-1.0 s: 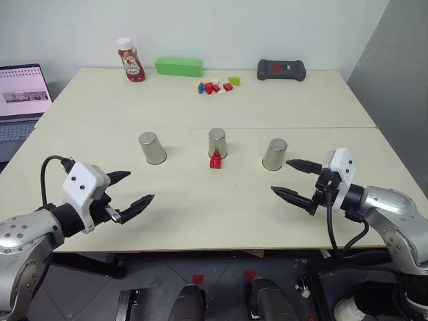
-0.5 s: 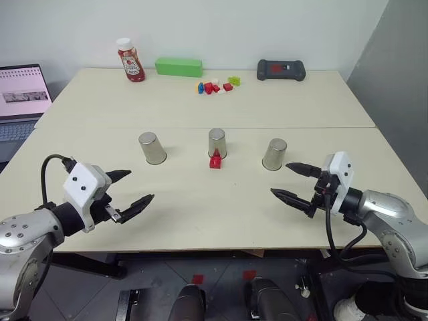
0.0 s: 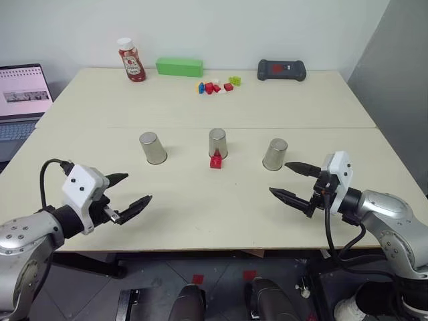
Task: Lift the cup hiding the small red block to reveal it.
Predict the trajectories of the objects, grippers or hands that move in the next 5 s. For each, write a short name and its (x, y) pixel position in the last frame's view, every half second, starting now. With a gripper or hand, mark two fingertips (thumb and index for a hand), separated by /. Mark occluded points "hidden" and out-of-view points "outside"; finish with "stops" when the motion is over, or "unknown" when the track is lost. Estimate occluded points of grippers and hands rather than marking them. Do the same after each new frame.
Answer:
small red block: (215, 162) (215, 162) (215, 162) hidden hidden hidden hidden hidden hidden hidden (265, 155)
metal cup: (217, 144) (217, 144) (217, 144) (215, 156) (256, 139) (269, 150) (269, 150) (270, 149) (275, 141) (279, 133) (293, 132)
metal cup: (275, 154) (275, 154) (275, 154) (275, 154) (212, 152) (207, 149) stops
left gripper: (128, 175)/(152, 196) (128, 180)/(150, 201) (134, 178)/(156, 199) (133, 179)/(156, 200) (135, 177)/(157, 199) (140, 175)/(162, 197) (155, 174)/(174, 198) (165, 179)/(181, 205) stops
right gripper: (284, 164)/(269, 189) (286, 168)/(271, 192) (287, 179)/(273, 205) (288, 178)/(274, 205) (286, 175)/(272, 201) (280, 169)/(263, 193) (285, 152)/(265, 166) (285, 147)/(265, 156) (287, 138)/(267, 146) (288, 130)/(269, 135) (300, 126)/(281, 131)
hand on the left: outside outside (231, 148)/(204, 141) (225, 163)/(205, 160) (266, 140)/(246, 134) outside outside outside outside outside outside
hand on the right: outside outside outside (296, 132)/(280, 158) (222, 146)/(201, 158) (237, 132)/(221, 137) (409, 109)/(409, 124) outside outside outside outside

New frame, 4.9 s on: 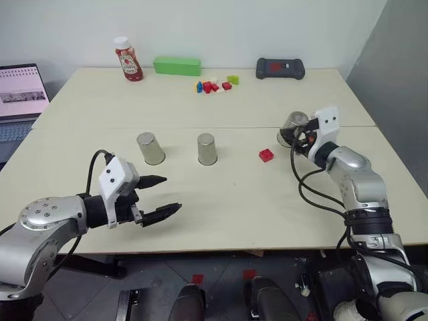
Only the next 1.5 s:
metal cup: (292, 129) (297, 142) (302, 148) (303, 148)
left gripper: (167, 179)/(182, 205) (170, 174)/(185, 200) (163, 171)/(180, 197) (153, 170)/(171, 196)
right gripper: (299, 125)/(280, 130) (304, 130)/(284, 136) (303, 135)/(281, 149) (296, 156)/(276, 176)

